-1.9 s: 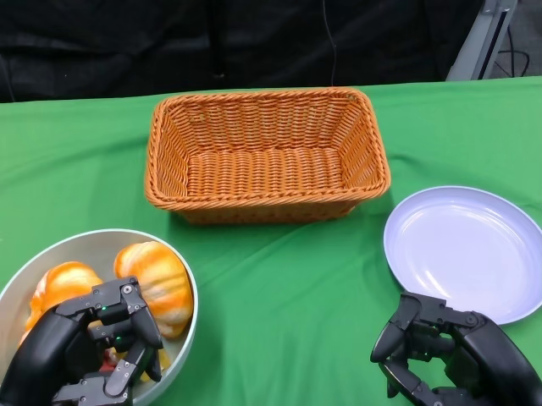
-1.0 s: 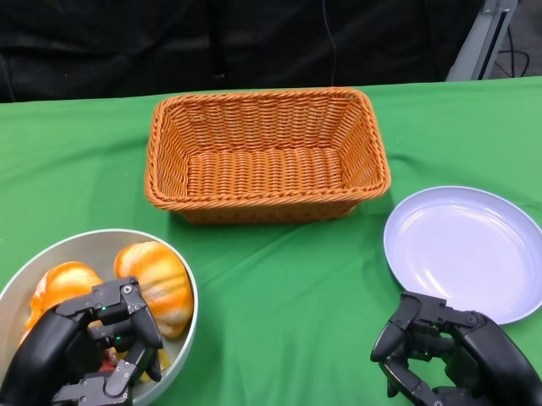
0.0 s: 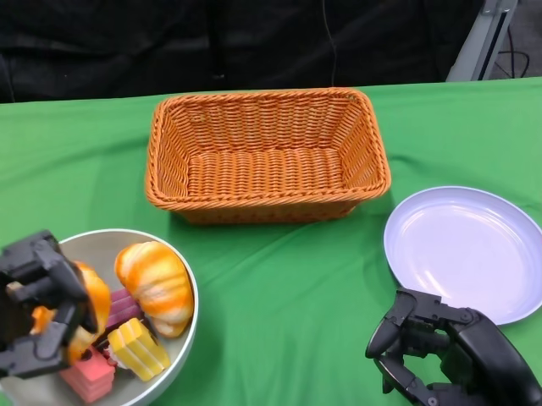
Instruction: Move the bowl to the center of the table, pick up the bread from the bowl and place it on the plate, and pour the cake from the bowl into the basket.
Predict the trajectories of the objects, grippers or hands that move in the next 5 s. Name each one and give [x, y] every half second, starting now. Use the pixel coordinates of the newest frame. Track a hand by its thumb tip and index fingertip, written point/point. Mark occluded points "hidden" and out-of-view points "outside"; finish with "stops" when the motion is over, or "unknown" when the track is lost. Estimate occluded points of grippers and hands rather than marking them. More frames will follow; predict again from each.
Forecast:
grey bowl: [94, 321] [94, 321] [94, 321] [94, 321] [94, 321] [94, 321] [98, 323] [127, 325] [160, 324] [189, 323] [216, 322]
ring-shaped bread: [154, 288] [154, 288] [154, 288] [154, 288] [154, 288] [154, 288] [158, 288] [179, 284] [203, 282] [225, 280] [247, 277]
ring-shaped bread: [65, 316] [65, 316] [65, 316] [65, 316] [65, 316] [65, 316] [69, 319] [96, 326] [126, 329] [153, 329] [180, 329]
pink cake slice: [86, 373] [86, 373] [86, 373] [86, 373] [86, 373] [86, 373] [92, 376] [126, 378] [157, 379] [184, 378] [212, 376]
yellow cake slice: [138, 349] [138, 349] [138, 349] [138, 349] [138, 349] [138, 349] [143, 350] [172, 347] [203, 344] [229, 341] [254, 339]
purple cake slice: [117, 309] [117, 309] [117, 309] [117, 309] [117, 309] [117, 309] [120, 311] [144, 311] [172, 311] hidden hidden
chocolate cake slice: [119, 335] [119, 335] [119, 335] [119, 335] [119, 335] [119, 335] [122, 337] [150, 338] [180, 336] [207, 335] [234, 333]
left robot hand: [78, 303]/[87, 299] [23, 250]/[27, 228] [31, 249]/[14, 202] outside outside [25, 272]/[4, 238] [22, 262]/[8, 259] [27, 264]/[46, 271] [37, 264]/[73, 277] [56, 264]/[96, 280] [76, 264]/[119, 282]
right robot hand: [375, 358]/[367, 355] [373, 358]/[364, 355] [371, 356]/[362, 354] [371, 355]/[362, 354] [371, 355]/[362, 353] [371, 354]/[362, 352] [367, 354]/[358, 352] [365, 353]/[355, 351] [359, 353]/[351, 352] stops

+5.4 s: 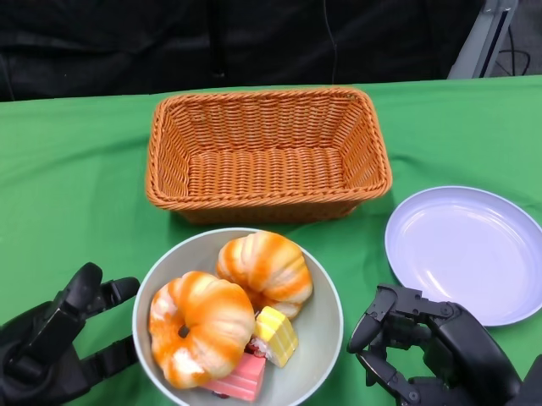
grey bowl: [238, 321] [256, 317] [257, 319] [254, 321] stops
ring-shaped bread: [264, 275] [284, 273] [287, 273] [283, 274] stops
ring-shaped bread: [202, 329] [218, 318] [221, 321] [217, 327] stops
pink cake slice: [234, 375] [246, 369] [250, 371] [249, 373] stops
yellow cake slice: [274, 337] [288, 334] [293, 335] stops
chocolate cake slice: [255, 332] [269, 329] stops
left robot hand: [93, 265]/[138, 284] [103, 258]/[151, 272] [105, 255]/[151, 267] [88, 243]/[105, 239] [68, 242]/[76, 226] [51, 254]/[75, 235] [63, 265]/[89, 256] [67, 267]/[93, 260] [69, 267]/[94, 260] [69, 268]/[93, 262] [69, 270]/[93, 265]
right robot hand: [357, 353]/[348, 350] [357, 352]/[347, 350] [357, 352]/[347, 350] [357, 352]/[347, 350] [365, 351]/[355, 349] [379, 349]/[369, 346] [377, 354]/[347, 317] [329, 333]/[297, 268] [280, 311]/[251, 226] [276, 313]/[247, 233] [273, 310]/[244, 240]

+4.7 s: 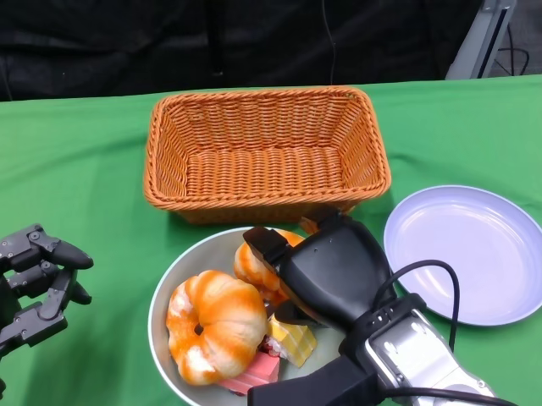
grey bowl: [253, 321] [251, 323] [249, 326] [245, 327] [247, 320] [251, 302] stops
ring-shaped bread: [282, 273] [279, 275] [277, 277] [277, 280] [280, 272] [287, 240] [282, 235] [289, 243] [335, 232] [395, 226] [440, 231]
ring-shaped bread: [217, 327] [215, 329] [213, 332] [210, 331] [212, 322] [218, 295] [216, 297] [212, 301] [212, 296] stops
pink cake slice: [249, 373] [247, 376] [246, 380] [241, 382] [241, 374] [240, 349] stops
yellow cake slice: [291, 336] [290, 339] [288, 342] [285, 346] [286, 340] [286, 321] stops
chocolate cake slice: [268, 329] [266, 330] [265, 332] [262, 332] [262, 326] [260, 312] stops
right robot hand: [274, 314]/[246, 236] [272, 307]/[242, 243] [269, 299]/[239, 250] [268, 293]/[239, 257] [269, 282]/[244, 252] [277, 250]/[256, 220] [278, 241]/[259, 207] [286, 231]/[276, 196] [335, 208]/[333, 176] [408, 205]/[413, 174] [457, 214]/[466, 184]

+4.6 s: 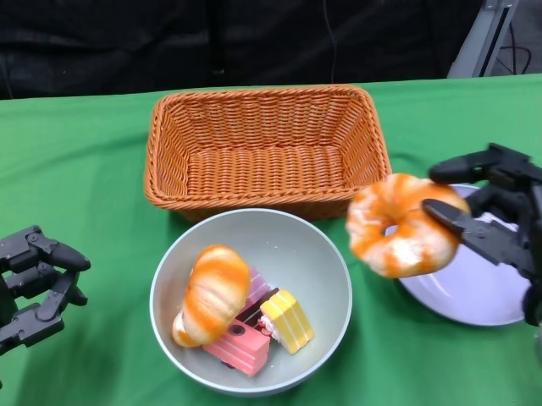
ring-shaped bread: [407, 225] [448, 233] [489, 241] [473, 255] [468, 267] [470, 271] [471, 271] stops
left robot hand: [72, 272]/[91, 266] [70, 272]/[89, 266] [68, 271]/[87, 266] [68, 272]/[86, 266] [67, 272]/[86, 266] [67, 272]/[87, 266] [67, 272]/[87, 266] [68, 272]/[88, 266] [71, 273]/[91, 267] [79, 273]/[97, 267] [93, 275]/[102, 263]
right robot hand: [423, 204]/[429, 173] [466, 217]/[476, 187] [509, 229]/[523, 200] [486, 243]/[496, 213] [481, 251]/[487, 222] [470, 259]/[472, 222] [437, 271]/[435, 214] [405, 283]/[398, 206] [352, 297]/[332, 215] [269, 314]/[223, 251] [234, 324]/[177, 274]

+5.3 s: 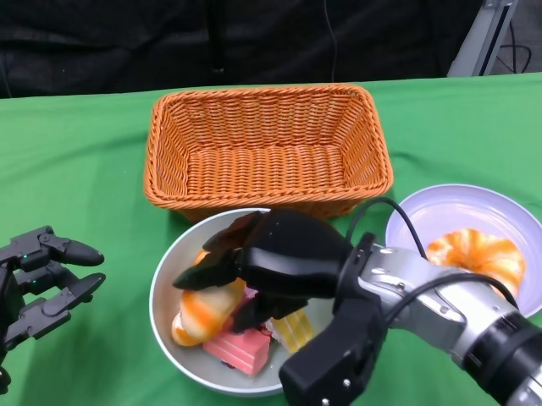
ring-shaped bread: [210, 296] [207, 297] [210, 298] [222, 272] [260, 211] [370, 193] [458, 191] [473, 195] [472, 199] [467, 208] [455, 222]
yellow cake slice: [288, 321] [285, 321] [286, 326] [291, 334] stops
purple cake slice: [247, 290] hidden hidden [254, 303] stops
chocolate cake slice: [260, 312] [259, 317] [262, 324] [265, 331] stops
left robot hand: [104, 277]/[103, 258] [85, 271]/[97, 261] [74, 268]/[95, 263] [77, 270]/[97, 264] [78, 272]/[98, 266] [77, 272]/[97, 266] [72, 271]/[92, 266] stops
right robot hand: [231, 327]/[174, 284] [224, 319]/[171, 285] [224, 315]/[175, 286] [235, 291]/[197, 253] [274, 228]/[257, 174] [384, 199]/[386, 152] [460, 201]/[470, 154] [470, 212]/[476, 167] [466, 221]/[464, 177] [459, 228]/[450, 185] [440, 251]/[420, 198]

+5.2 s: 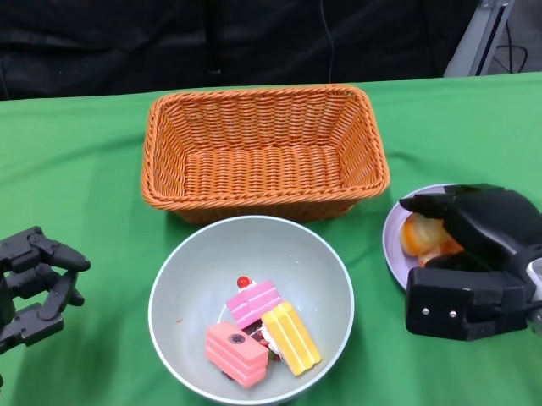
grey bowl: [253, 310] [253, 310] [253, 310] [253, 310] [253, 310] [253, 310] [253, 310] [253, 310] [248, 310] [243, 306] [246, 299]
ring-shaped bread: [449, 225] [436, 222] [443, 250] [443, 252] stops
yellow cake slice: [291, 338] [291, 338] [291, 338] [291, 338] [291, 338] [291, 338] [291, 338] [291, 338] [286, 339] [282, 331] [288, 317]
purple cake slice: [256, 303] [256, 303] [256, 303] [256, 303] [256, 303] [256, 303] [256, 303] [256, 303] [254, 302] [250, 299] [246, 293]
chocolate cake slice: [265, 332] [265, 332] [265, 332] [265, 332] [265, 332] [265, 332] [265, 332] [265, 332] [264, 332] [264, 327] [264, 320]
left robot hand: [71, 271]/[90, 266] [73, 276]/[91, 269] [73, 277]/[91, 271] [72, 277]/[89, 270] [75, 277]/[91, 268] [94, 298]/[108, 259] [136, 368]/[164, 270] [153, 383]/[195, 331] [164, 388]/[215, 361] [179, 385]/[225, 360] [199, 389]/[235, 374]
right robot hand: [426, 263]/[400, 202] [405, 272]/[386, 196] [401, 261]/[390, 184] [396, 264]/[384, 192] [387, 233]/[380, 175] [432, 230]/[410, 214] [456, 237]/[437, 225] [457, 236]/[438, 223] [456, 235]/[437, 222] [451, 236]/[432, 223] [449, 237]/[430, 224]

